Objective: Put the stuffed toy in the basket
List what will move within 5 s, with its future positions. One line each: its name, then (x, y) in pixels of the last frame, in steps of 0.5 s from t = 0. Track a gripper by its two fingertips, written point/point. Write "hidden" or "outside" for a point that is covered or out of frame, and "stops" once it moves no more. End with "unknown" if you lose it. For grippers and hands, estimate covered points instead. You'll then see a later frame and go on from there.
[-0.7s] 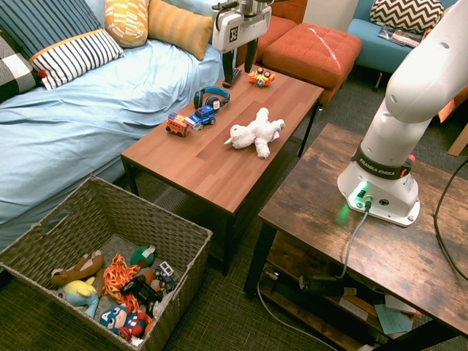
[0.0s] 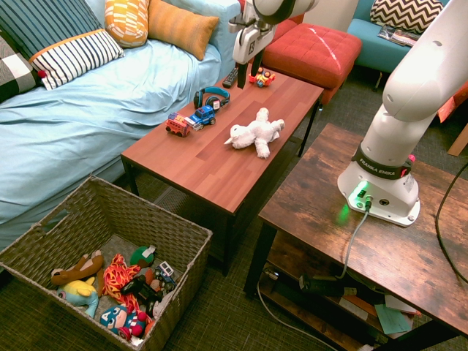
white plush unicorn: (257, 133) (257, 133) (257, 133) (256, 134) (253, 135) (246, 133) (207, 130) (161, 155) (120, 207) (110, 234) (109, 239)
gripper: (252, 76)/(241, 87) (251, 104)/(245, 117) (252, 124)/(249, 139) (251, 129)/(247, 143) (249, 132)/(246, 141) (241, 130)/(239, 134) (199, 128)/(197, 131) (150, 147)/(148, 150) (113, 202)/(110, 206) (105, 226)/(101, 229) (107, 221)/(99, 231)

